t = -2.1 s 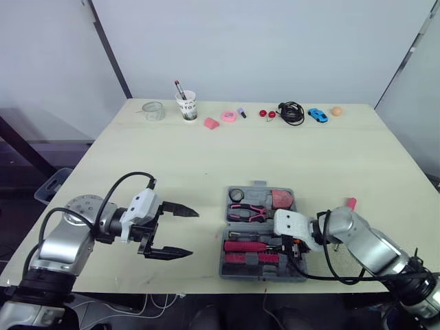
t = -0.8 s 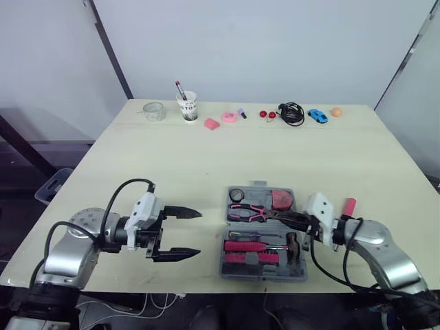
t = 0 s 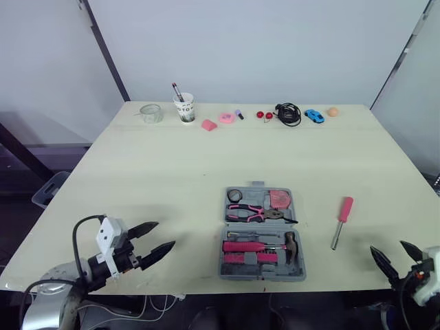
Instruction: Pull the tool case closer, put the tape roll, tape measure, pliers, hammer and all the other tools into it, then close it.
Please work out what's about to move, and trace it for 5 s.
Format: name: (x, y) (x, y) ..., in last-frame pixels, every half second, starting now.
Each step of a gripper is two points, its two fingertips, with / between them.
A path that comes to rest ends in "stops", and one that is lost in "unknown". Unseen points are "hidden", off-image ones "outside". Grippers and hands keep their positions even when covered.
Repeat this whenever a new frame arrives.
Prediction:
pink-handled screwdriver: (343, 221) (343, 221) (343, 221) (343, 221) (345, 219) (351, 216) (328, 227) (297, 242) (269, 256) (256, 270) (256, 268)
left gripper: (159, 223)/(175, 241) (153, 226)/(170, 244) (184, 204)/(193, 232) (214, 201)/(214, 236) (225, 200)/(221, 238) (228, 199)/(224, 238) (222, 206)/(217, 245) (213, 214)/(206, 254) (206, 223)/(197, 263) (197, 235)/(188, 278) (195, 235)/(186, 278)
right gripper: (371, 246)/(400, 241) (379, 249)/(411, 247) (351, 218)/(381, 217) (336, 215)/(357, 213) (340, 213)/(350, 211) (347, 212)/(354, 211) (324, 227)/(328, 222) (294, 245)/(295, 236) (265, 263)/(265, 248) (252, 276)/(253, 265) (250, 274)/(252, 263)

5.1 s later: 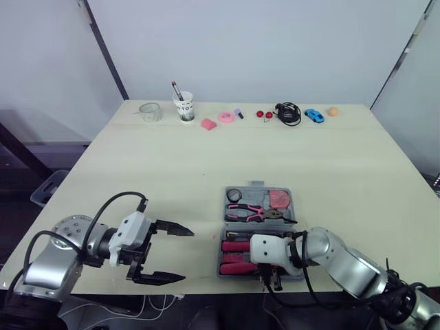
left gripper: (195, 234)/(186, 278) (195, 231)/(186, 274) (197, 230)/(188, 273) (197, 229)/(189, 271) (198, 229)/(190, 271) (199, 228)/(191, 269) (192, 221)/(192, 256) (168, 221)/(179, 244) (154, 225)/(168, 245) (167, 221)/(178, 243) (189, 221)/(192, 231)
right gripper: (250, 274)/(252, 263) (252, 273)/(253, 256) (250, 274)/(248, 260) (249, 269)/(248, 261) (248, 268)/(248, 264) (252, 268)/(252, 264) (275, 245)/(278, 240) (337, 248)/(351, 236) (358, 256)/(379, 241) (342, 246)/(363, 229) (314, 230)/(316, 228)

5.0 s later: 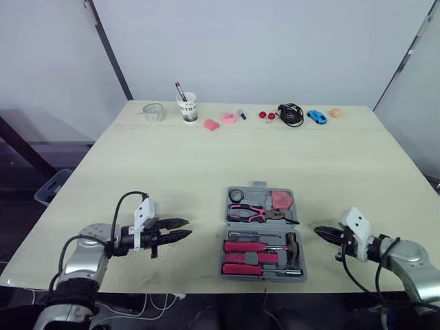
pink-handled screwdriver: (259, 270) (259, 270) (259, 270) (259, 270) (260, 272) (262, 277) stops
grey tool case: (262, 234) (262, 234) (262, 234) (262, 234) (263, 235) (265, 239) (266, 242) (265, 242) stops
pink-handled hammer: (265, 247) (265, 247) (265, 247) (265, 247) (265, 249) (267, 253) stops
pink bit holder: (251, 258) (251, 258) (251, 258) (251, 258) (251, 259) (254, 265) stops
left gripper: (189, 221)/(192, 231) (208, 225)/(208, 228) (216, 226)/(216, 228) (228, 224)/(227, 227) (231, 225)/(229, 227) (231, 230)/(230, 233) (229, 232)/(228, 235) (223, 228)/(223, 230) (244, 250)/(243, 252) (253, 261)/(253, 264) (255, 265)/(254, 268)
right gripper: (314, 230)/(316, 228) (301, 230)/(301, 228) (293, 229)/(293, 227) (292, 229)/(292, 227) (293, 230)/(293, 228) (294, 233)/(294, 231) (299, 229)/(300, 226) (309, 216)/(313, 210) (296, 210)/(297, 206) (284, 206)/(286, 203) (273, 202)/(278, 199)

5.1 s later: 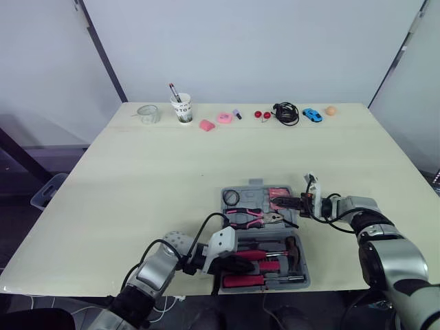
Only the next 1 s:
grey tool case: (263, 239) (263, 244) (266, 262)
left gripper: (255, 266)/(254, 269) (231, 260)/(231, 263) (177, 240)/(179, 245)
right gripper: (271, 201)/(276, 199) (285, 204)/(289, 198) (306, 241)/(309, 225)

